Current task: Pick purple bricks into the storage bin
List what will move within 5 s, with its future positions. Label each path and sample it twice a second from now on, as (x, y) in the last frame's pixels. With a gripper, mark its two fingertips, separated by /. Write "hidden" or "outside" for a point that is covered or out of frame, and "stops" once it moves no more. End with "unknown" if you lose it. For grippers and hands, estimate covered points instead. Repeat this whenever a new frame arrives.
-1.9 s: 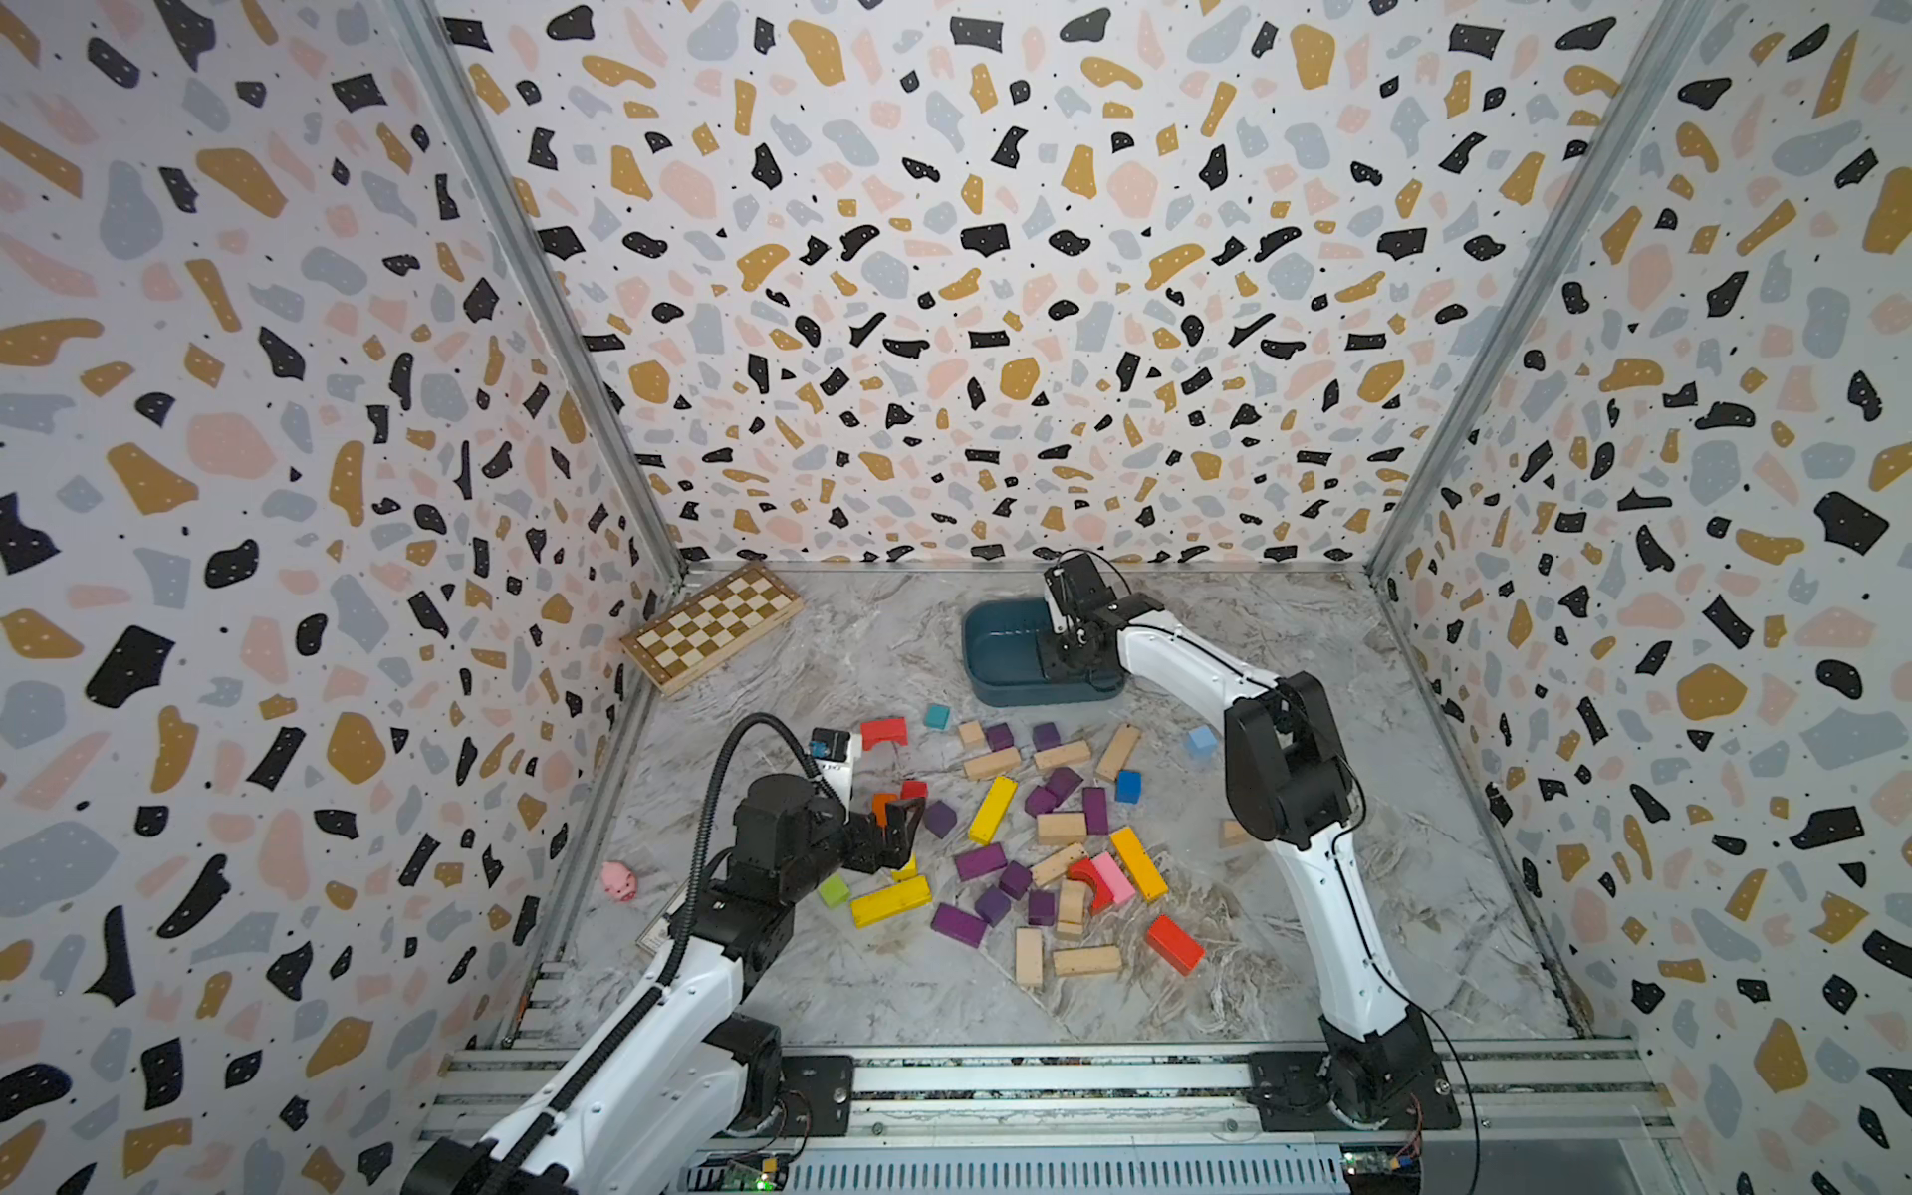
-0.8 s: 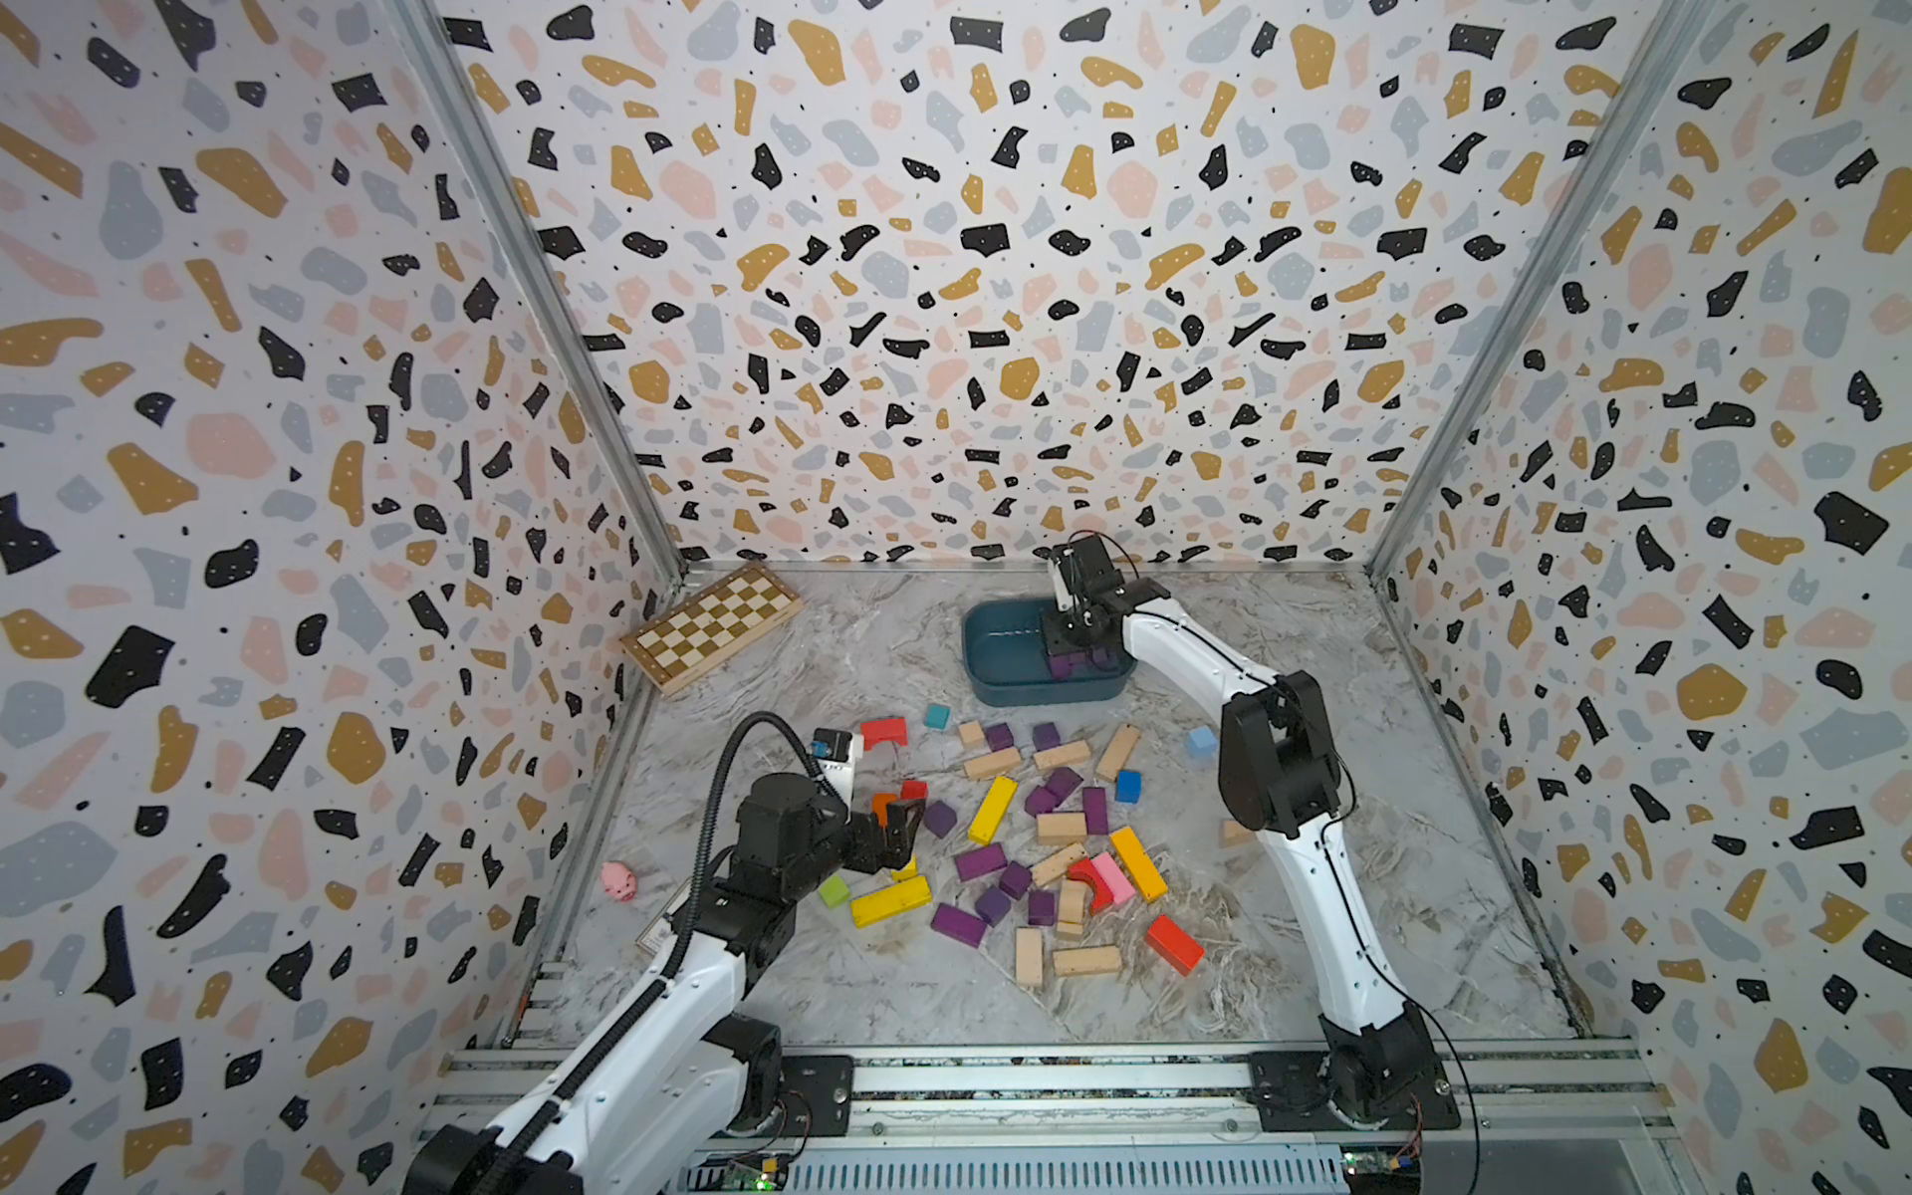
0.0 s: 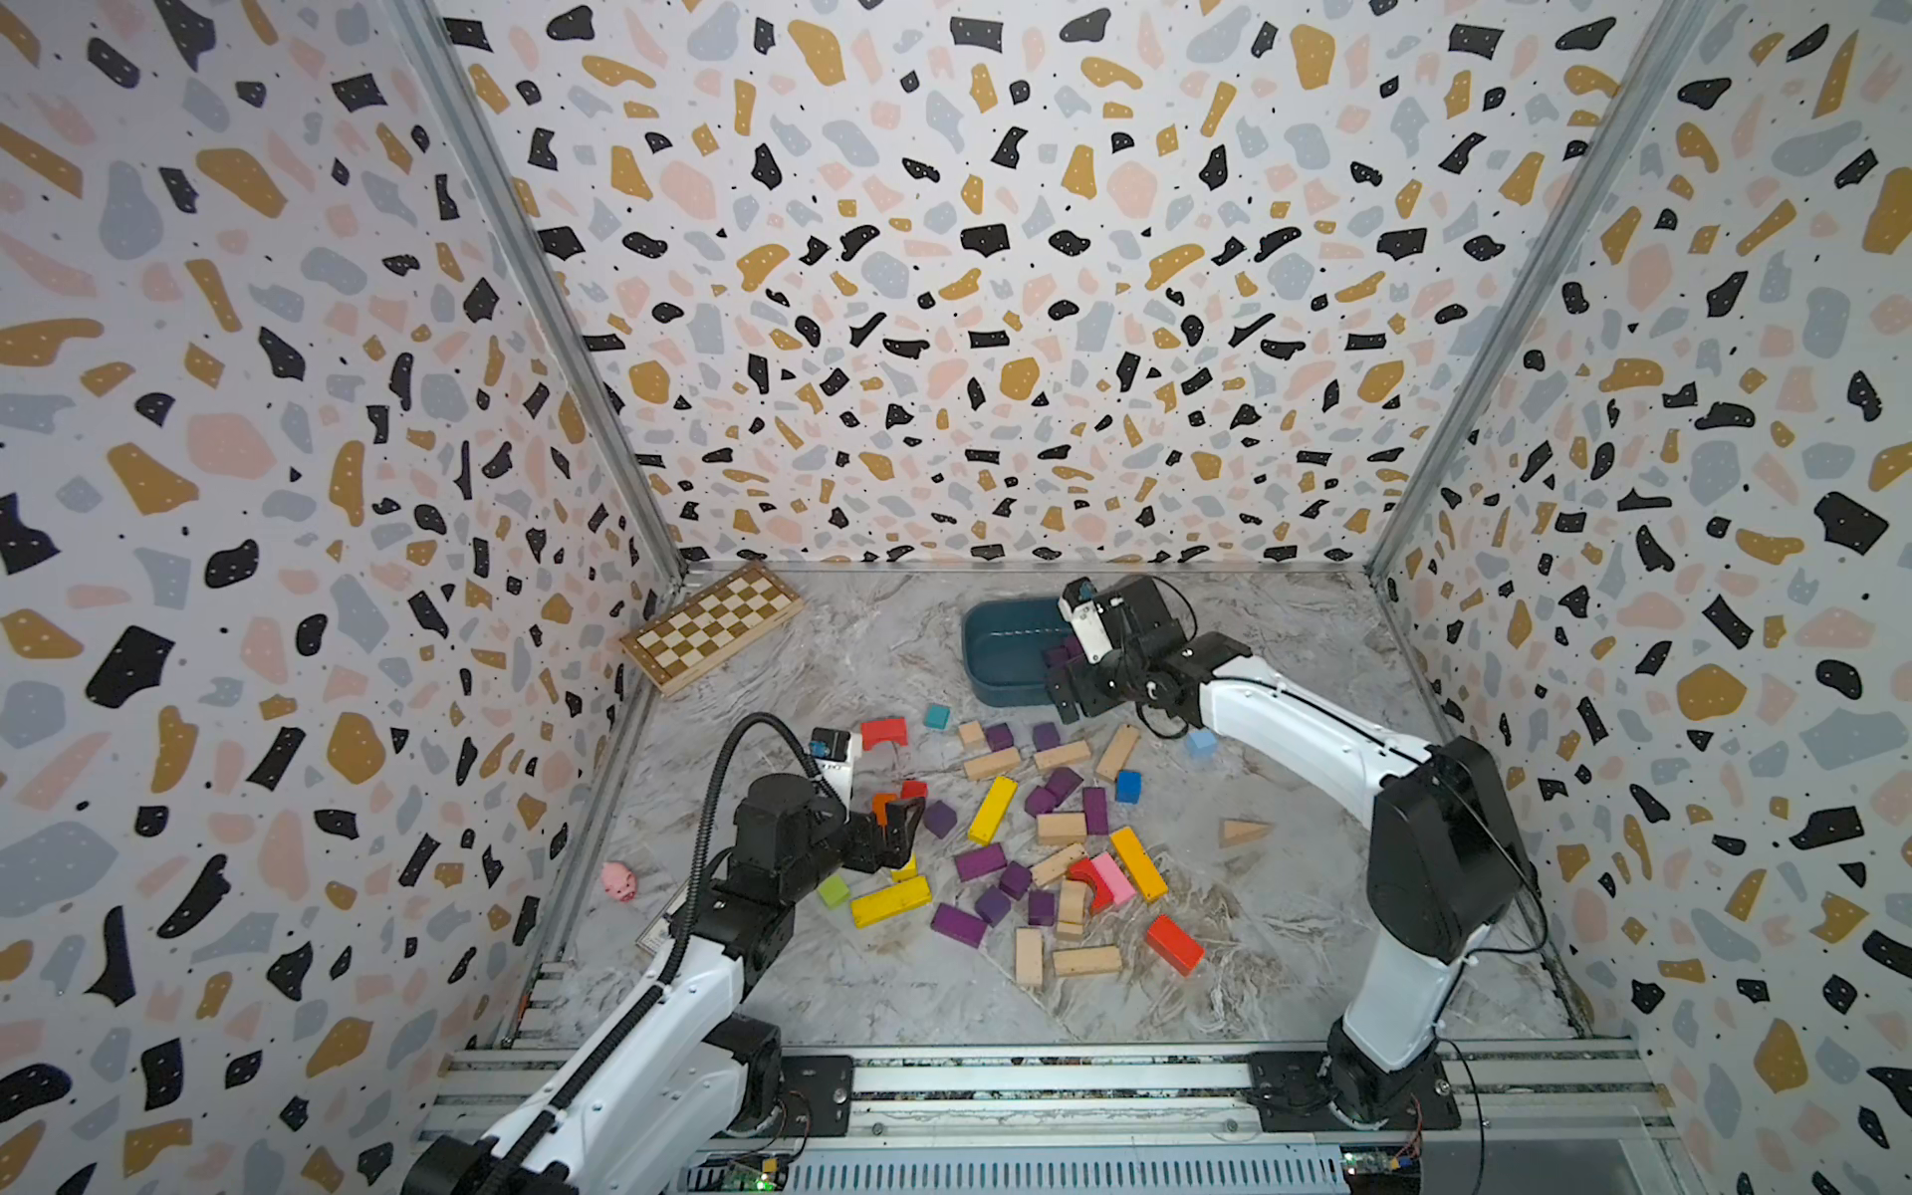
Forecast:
dark purple cube: (1046, 735) (1046, 735) (1046, 735) (1046, 735) (1046, 735) (1043, 729) (1043, 729) (1043, 729) (1040, 729) hidden (1022, 705)
robot's right gripper: (1047, 692)/(1110, 663) (1073, 797)/(1131, 770) (1067, 803)/(1112, 790) (1044, 787)/(1081, 779) (1038, 787)/(1074, 781) (1034, 775)/(1069, 770) (1040, 753)/(1075, 746) (1033, 784)/(1070, 776) (1024, 795)/(1062, 791) (1016, 768)/(1053, 765) (1024, 750)/(1062, 747)

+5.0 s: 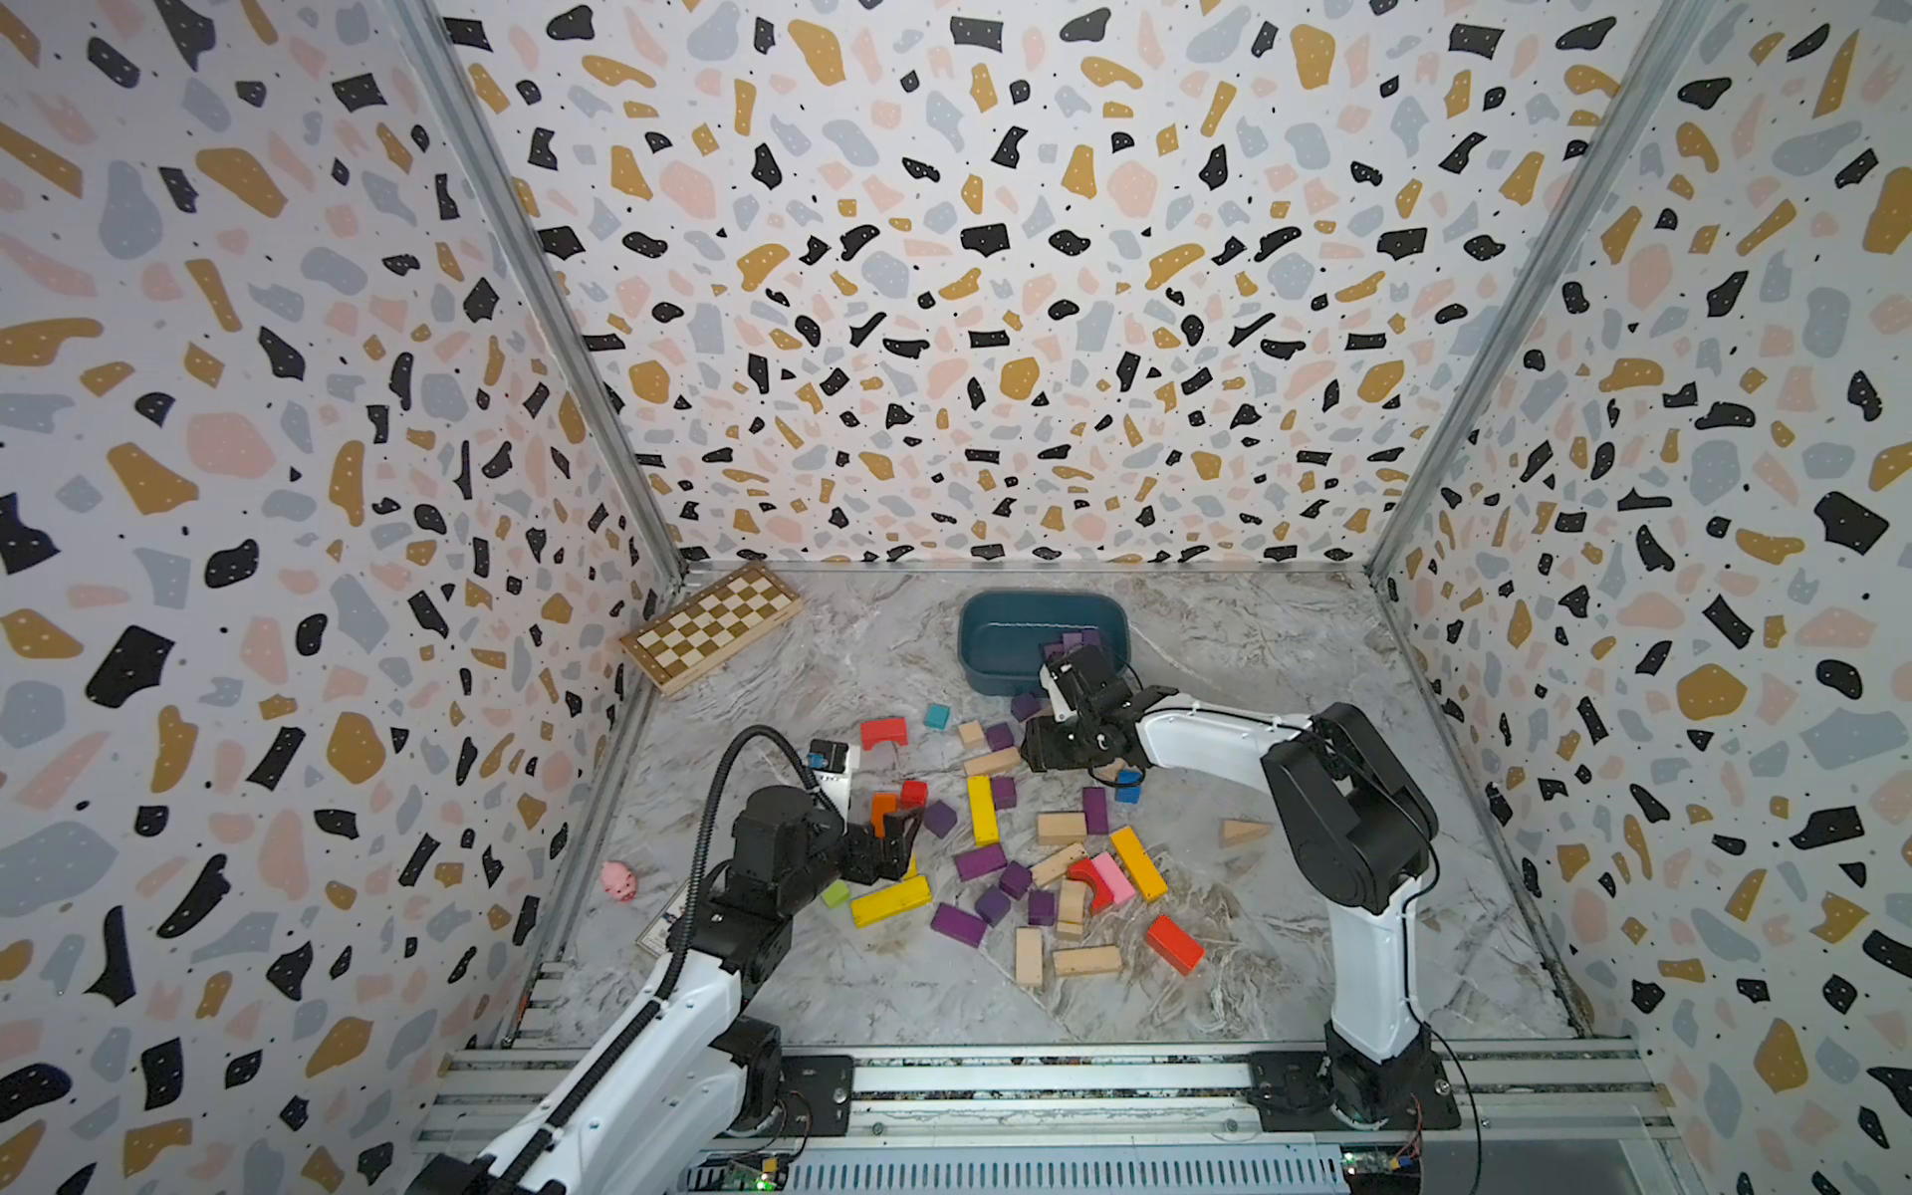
robot's right gripper: (1024, 750)/(1062, 747) (1017, 732)/(1054, 729) (1024, 735)/(1054, 731) (1039, 741)/(1059, 736) (1029, 665)/(1050, 661) (1010, 614)/(1030, 611) (1014, 638)/(1033, 638) (1022, 637)/(1041, 635) (1010, 633)/(1048, 629) (1009, 599)/(1054, 593) (1111, 620)/(1159, 617)

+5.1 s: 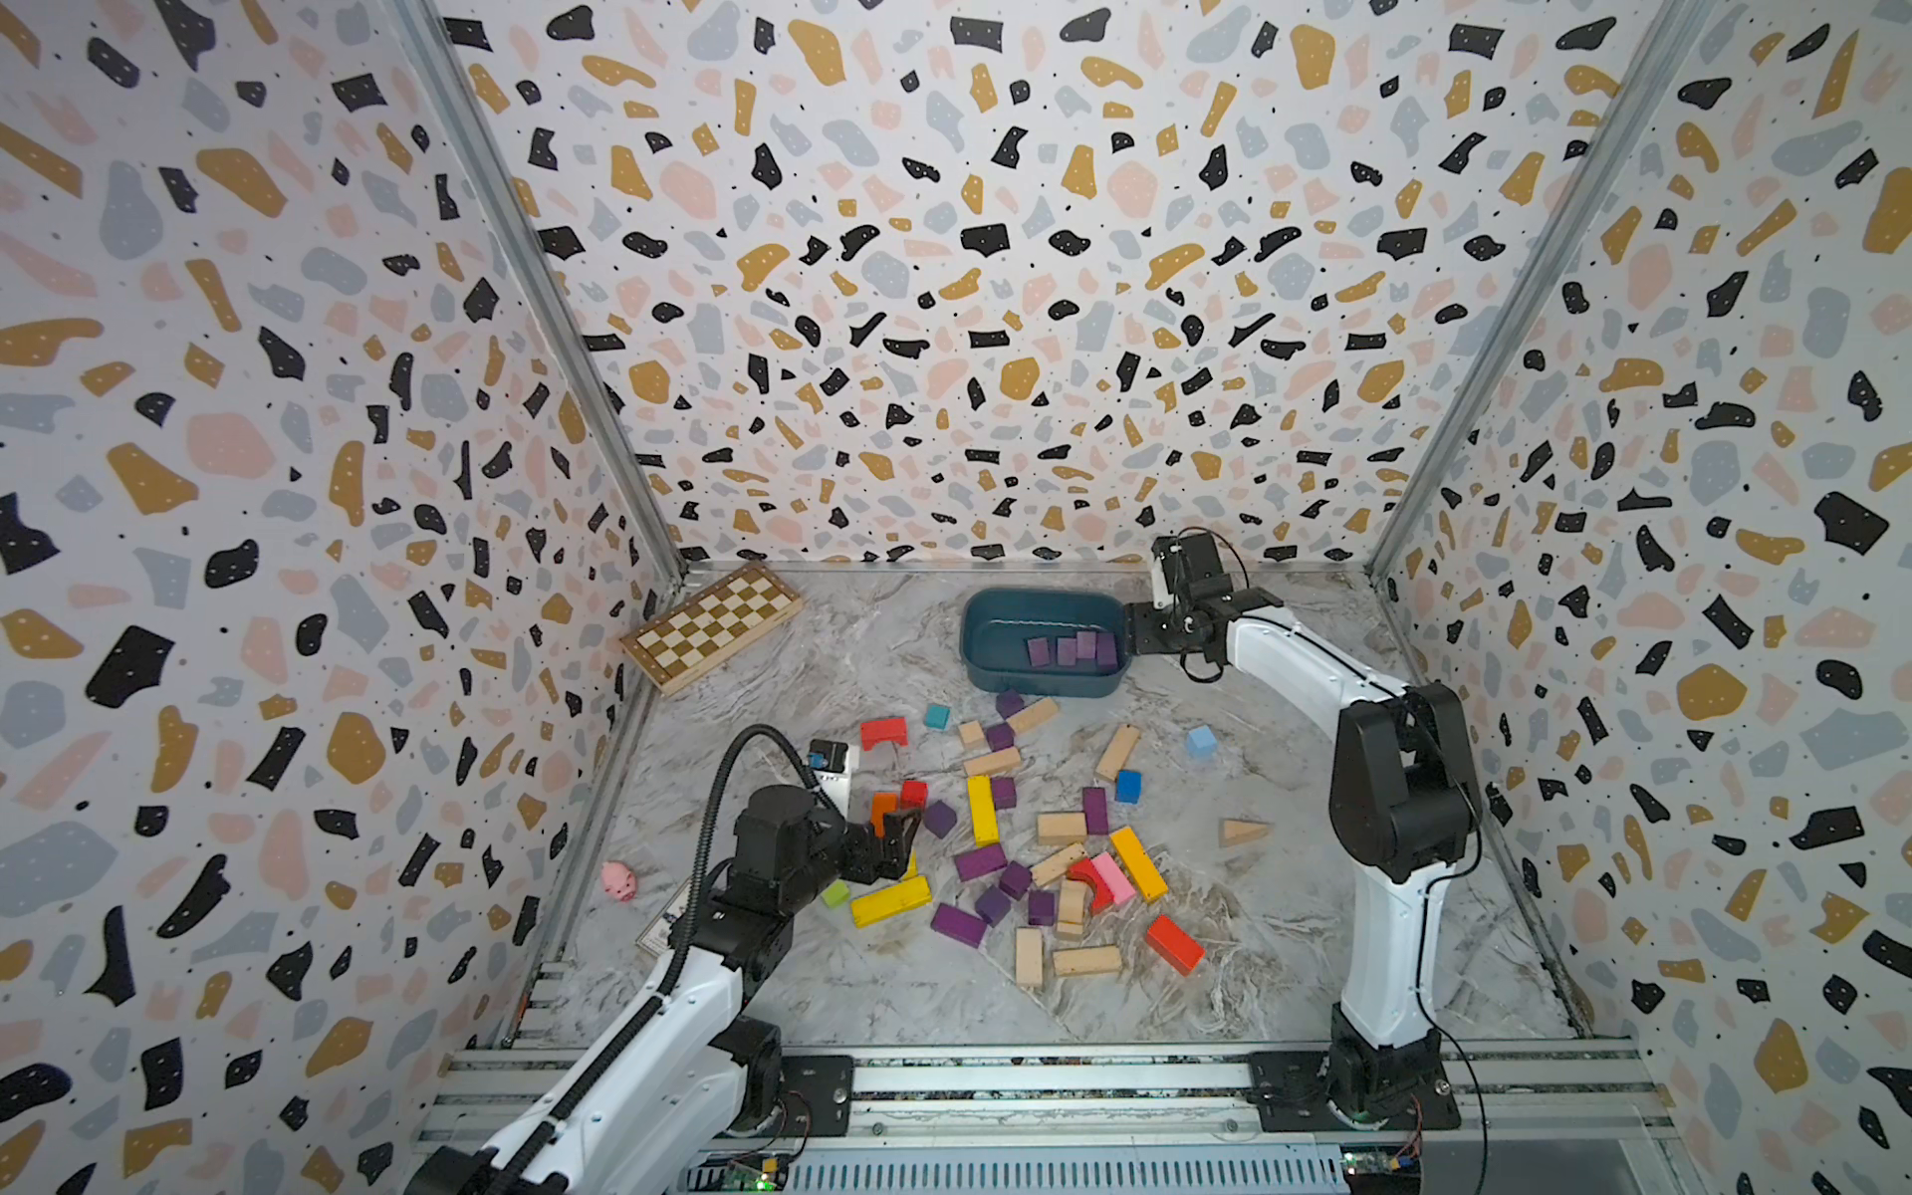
robot's right gripper: (1121, 632)/(1168, 629) (1113, 652)/(1150, 650) (1115, 655)/(1135, 654) (1132, 656)/(1143, 655) (1128, 648)/(1166, 643) (1077, 655)/(1125, 642) (1010, 783)/(1051, 767) (992, 771)/(1030, 763) (989, 743)/(1027, 737) stops

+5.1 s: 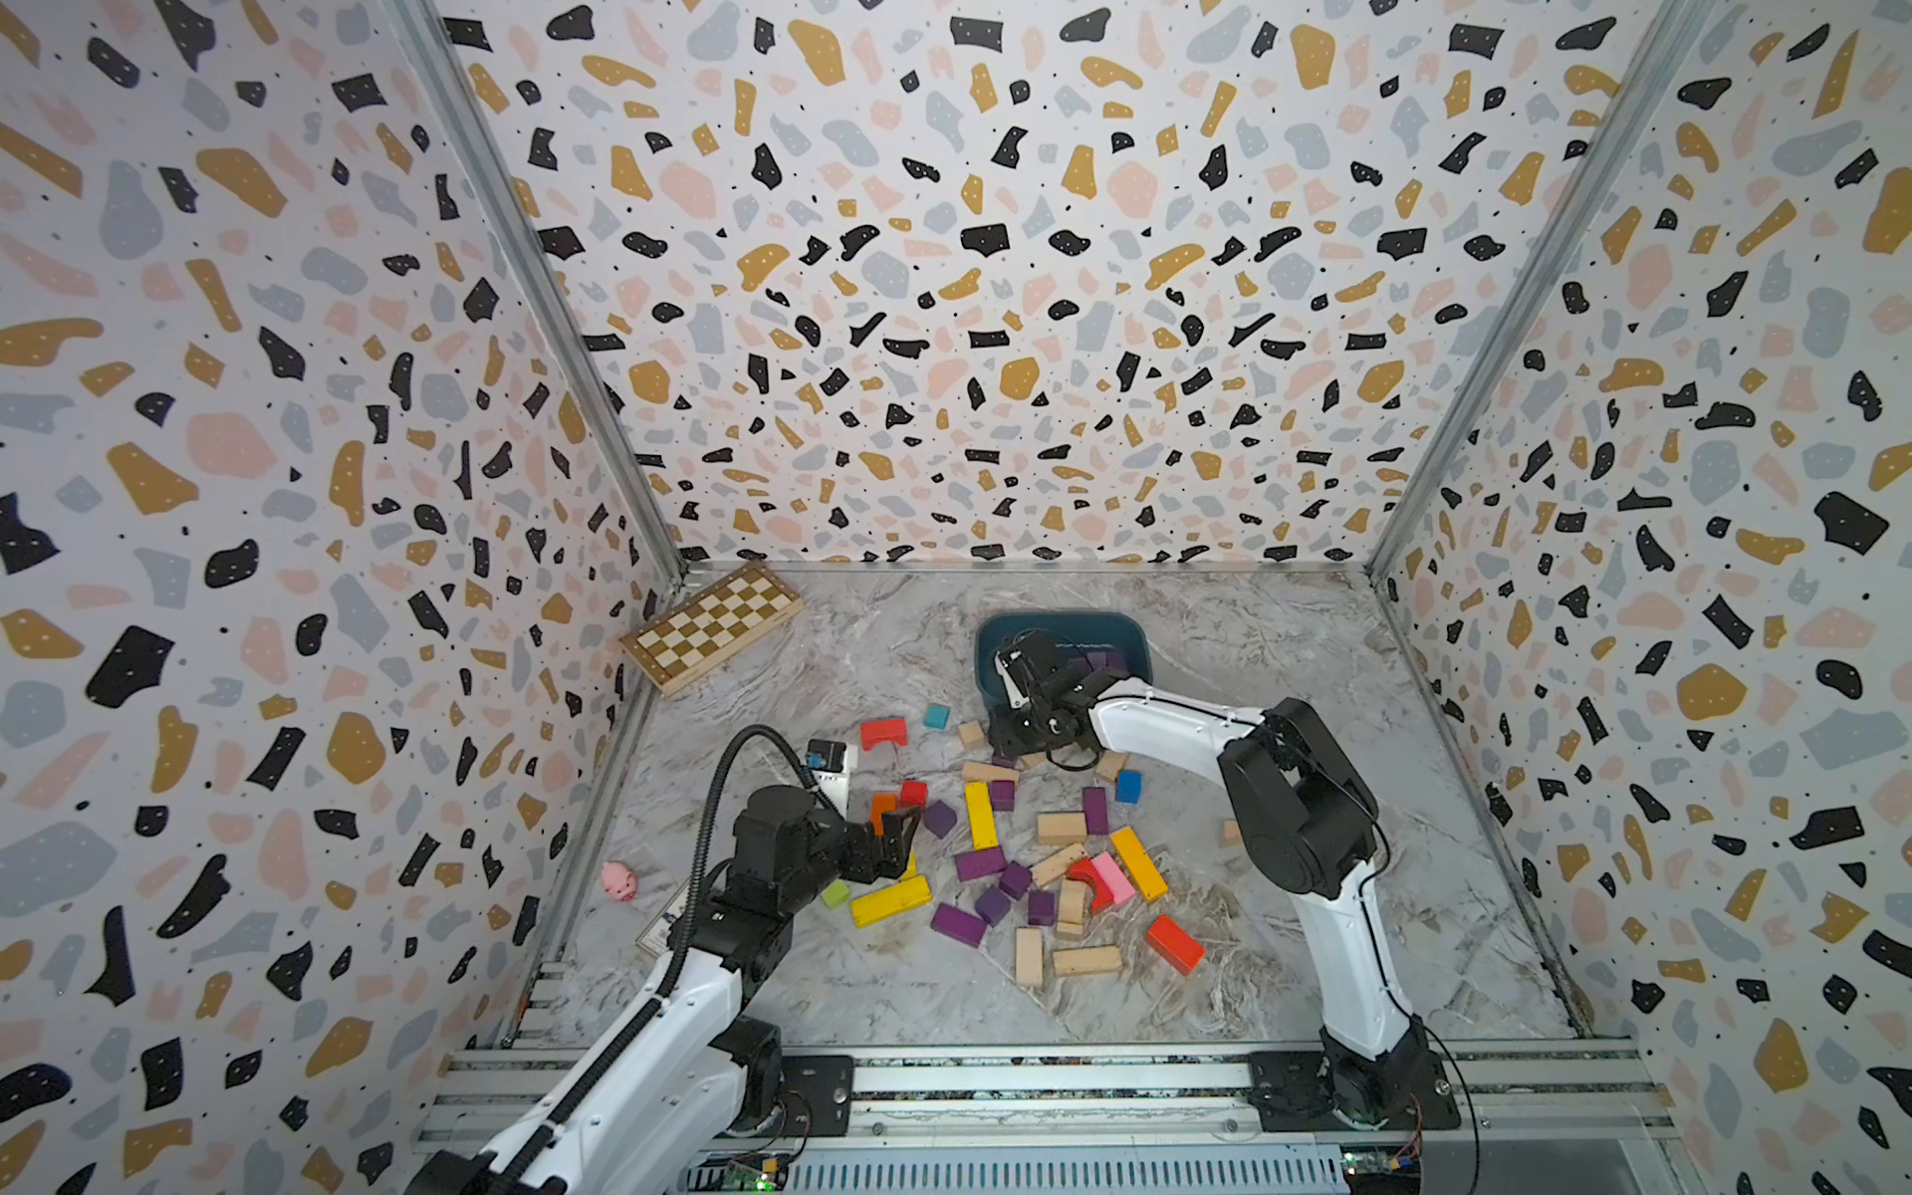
robot's right gripper: (990, 736)/(1019, 731) (993, 731)/(1014, 727) (993, 701)/(1015, 696) (1015, 612)/(1037, 609) (1010, 655)/(1031, 651) (1023, 653)/(1043, 649) (1033, 649)/(1054, 646) (1032, 645)/(1052, 642) (1029, 644)/(1049, 642) (1027, 642)/(1053, 641) (1021, 629)/(1064, 625)

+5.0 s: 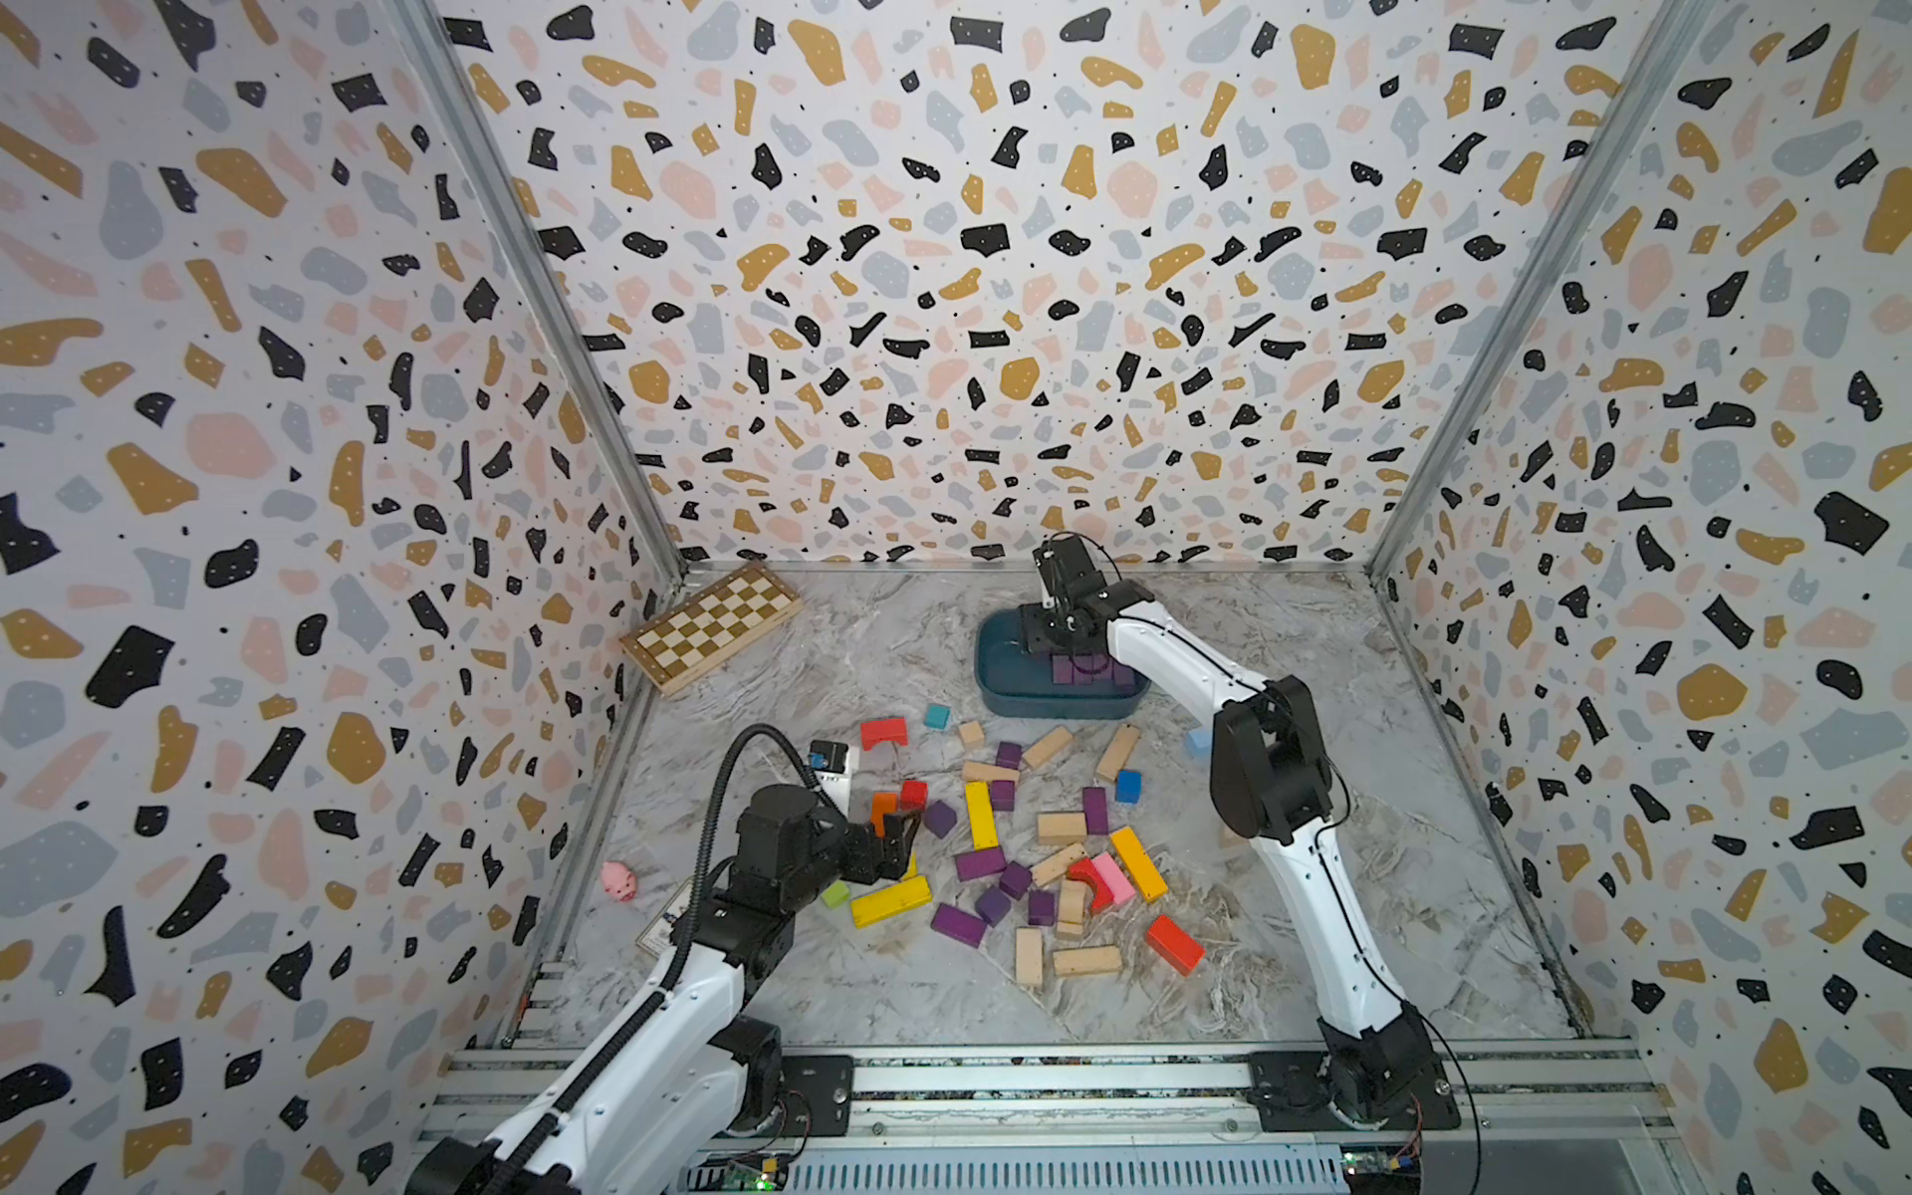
robot's right gripper: (1021, 629)/(1064, 625) (1004, 650)/(1056, 637) (1010, 739)/(1058, 728) (995, 762)/(1036, 754) (983, 757)/(1021, 750) (979, 753)/(1011, 746) (986, 748)/(1009, 743) (986, 742)/(1008, 736) (981, 748)/(1012, 739) (987, 747)/(1008, 740) (986, 676)/(1008, 671)

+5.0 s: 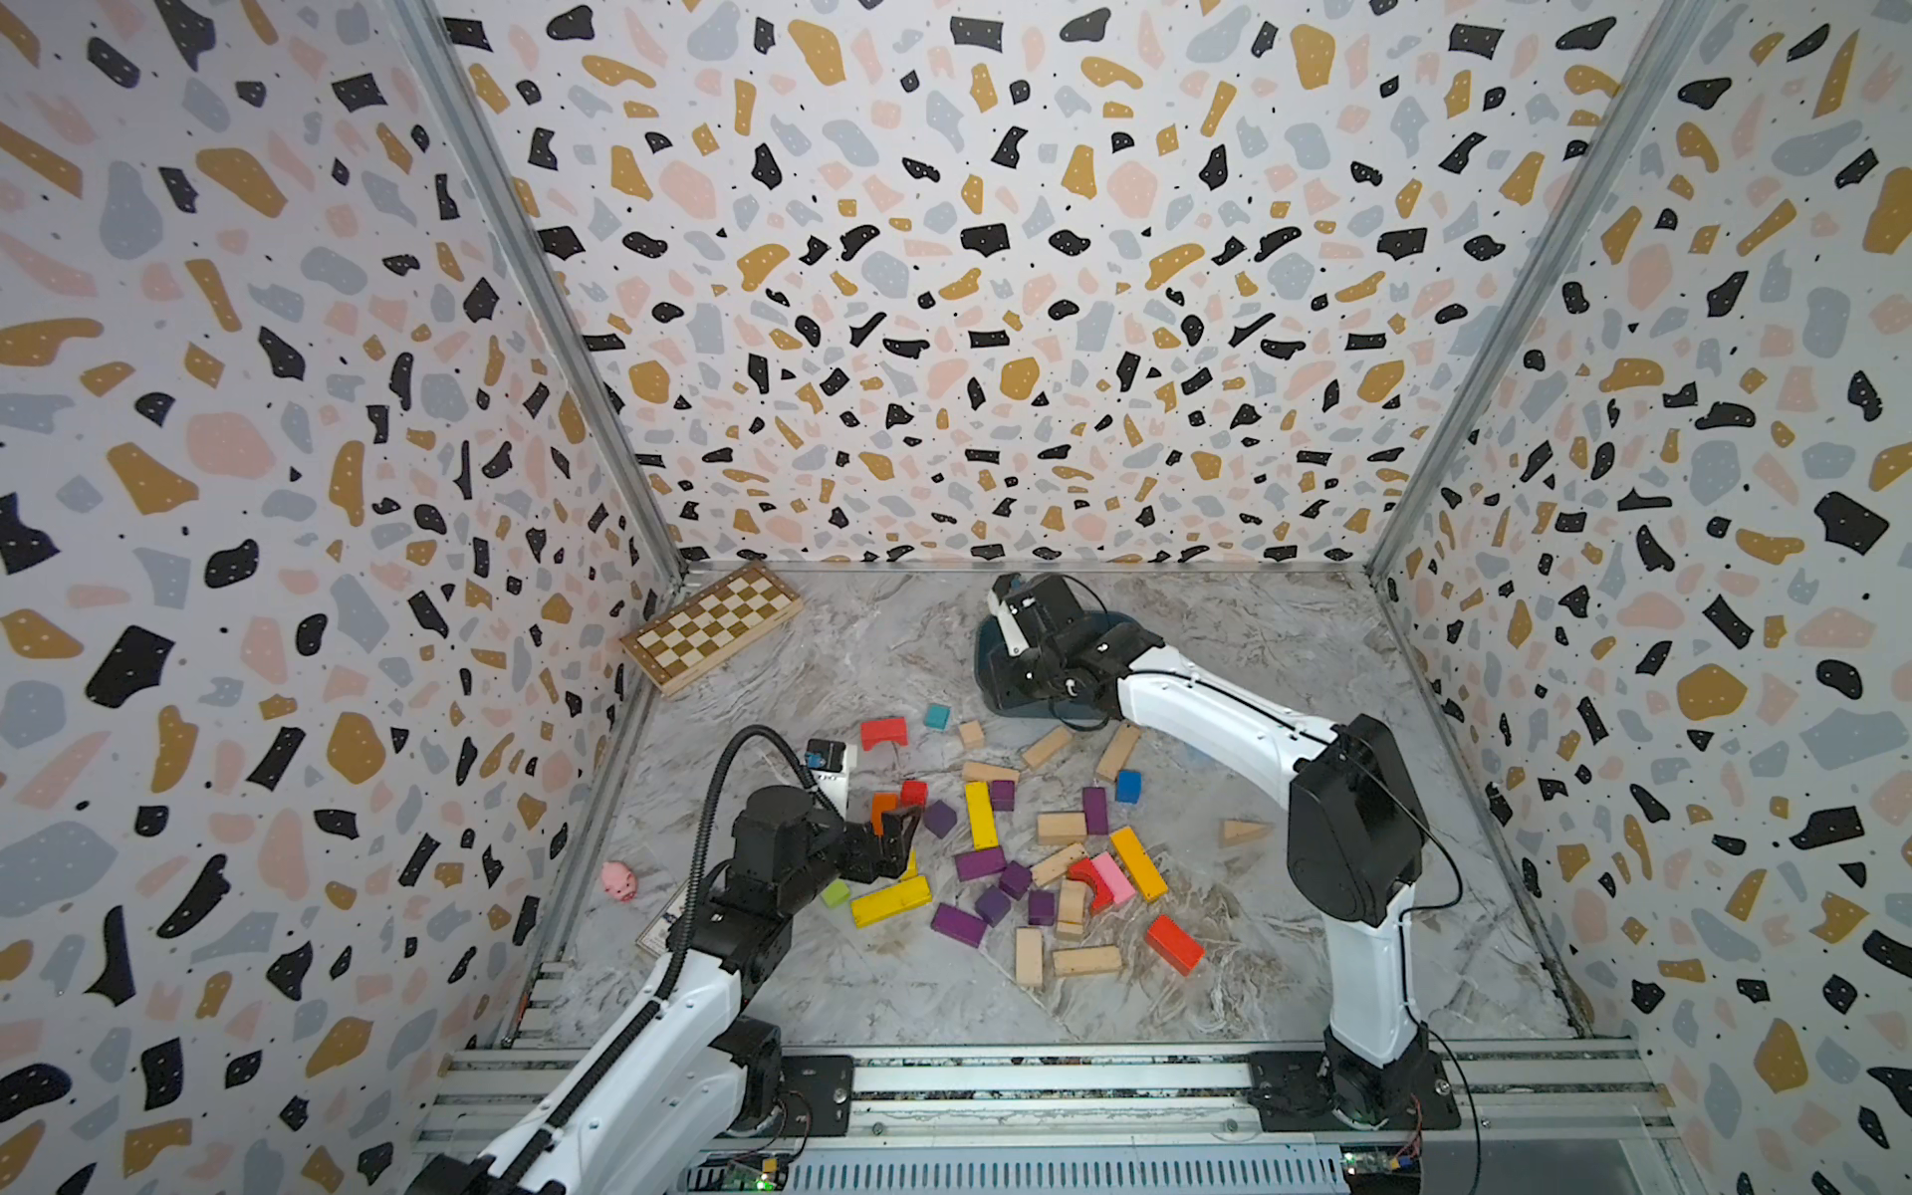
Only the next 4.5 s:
robot's right gripper: (986, 676)/(1008, 671) (1023, 637)/(1044, 635) (1029, 661)/(1049, 658) (1036, 660)/(1056, 658) (1032, 655)/(1061, 652) (1027, 632)/(1066, 626) (1023, 706)/(1077, 686) (1061, 821)/(1118, 801) (1062, 804)/(1117, 797) (1065, 804)/(1110, 800)

